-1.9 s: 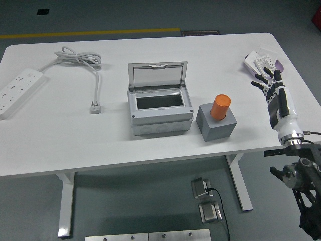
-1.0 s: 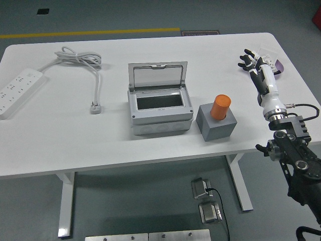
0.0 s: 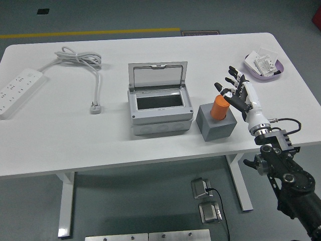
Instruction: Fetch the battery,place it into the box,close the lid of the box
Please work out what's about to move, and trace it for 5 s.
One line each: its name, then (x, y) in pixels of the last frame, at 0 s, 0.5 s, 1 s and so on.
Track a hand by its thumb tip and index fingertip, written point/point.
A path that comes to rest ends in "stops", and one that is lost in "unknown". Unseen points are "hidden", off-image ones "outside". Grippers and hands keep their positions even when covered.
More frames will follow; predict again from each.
orange cylindrical battery: (220, 107) (220, 107) (220, 107) (220, 107) (220, 107) (220, 108) (219, 107) (217, 98) (206, 74) (188, 65) (179, 75)
robot hand: (216, 84)/(230, 67) (211, 89)/(224, 73) (209, 93)/(221, 77) (207, 98)/(217, 82) (206, 103)/(215, 85) (208, 102)/(215, 86) (210, 101)/(210, 89) (208, 95)/(205, 85) (193, 75)/(190, 64) (174, 71)/(170, 61) (168, 81)/(163, 73)
human hand on the left: outside (73, 12)/(66, 17) (103, 21)/(102, 25) (133, 36)/(132, 43) (149, 58)/(147, 71) (147, 67)/(148, 83) stops
human hand on the right: outside outside outside (166, 27)/(169, 34) (193, 28)/(195, 33) (183, 40)/(185, 49) (161, 59)/(164, 76) (162, 65)/(165, 82) (162, 65)/(165, 82) (164, 65)/(165, 82) (165, 64)/(166, 82)

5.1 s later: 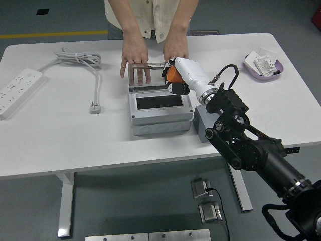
orange cylindrical battery: (179, 77) (174, 89) (178, 90) (177, 90) (177, 90) (175, 91) (164, 98) (159, 103) stops
robot hand: (168, 84)/(163, 75) (163, 95)/(159, 86) (167, 96)/(162, 88) (165, 94)/(159, 83) (163, 93)/(158, 81) (159, 92)/(156, 82) (149, 96)/(151, 82) (138, 98)/(145, 79) (135, 87)/(143, 66) (163, 52)/(172, 35) (177, 50)/(187, 37)
human hand on the left: (147, 67)/(149, 83) (147, 67)/(149, 83) (147, 67)/(149, 83) (147, 67)/(149, 83) (147, 67)/(149, 83) (147, 67)/(149, 83) (146, 67)/(149, 83) (146, 59)/(147, 72) (148, 44)/(144, 52) outside outside
human hand on the right: (165, 64)/(166, 82) (165, 64)/(166, 82) (165, 64)/(166, 82) (165, 64)/(166, 82) (166, 64)/(166, 82) (165, 64)/(166, 82) (164, 64)/(165, 82) (161, 62)/(165, 81) (159, 61)/(163, 81) (154, 65)/(156, 83) (154, 65)/(156, 83)

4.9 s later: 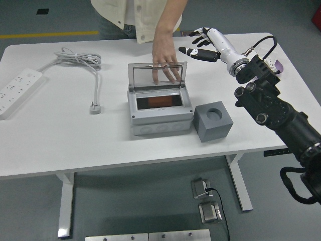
transparent box lid: (157, 76) (157, 76) (157, 77) (157, 83) (158, 94) (158, 98) stops
robot hand: (180, 49)/(190, 35) (166, 57)/(176, 45) (157, 67)/(167, 54) (145, 84)/(152, 67) (142, 96)/(148, 77) (143, 100)/(149, 82) (148, 97)/(154, 79) (160, 82)/(168, 65) (196, 65)/(207, 48) (251, 53)/(262, 38) (278, 52)/(293, 36)
human hand on the left: outside outside outside (94, 4)/(88, 8) (75, 5)/(70, 8) (36, 1)/(31, 4) outside outside outside outside outside
human hand on the right: (154, 65)/(156, 83) (154, 65)/(153, 84) (154, 65)/(152, 84) (153, 66)/(152, 84) (152, 65)/(152, 83) (144, 62)/(151, 83) (113, 68)/(134, 76) outside outside outside outside

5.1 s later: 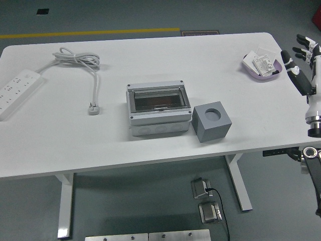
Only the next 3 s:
robot hand: (282, 52)/(297, 36) (282, 51)/(301, 32) (263, 55)/(282, 33) (266, 52)/(284, 32) (279, 47)/(292, 29) (281, 47)/(295, 29) (282, 46)/(292, 30)

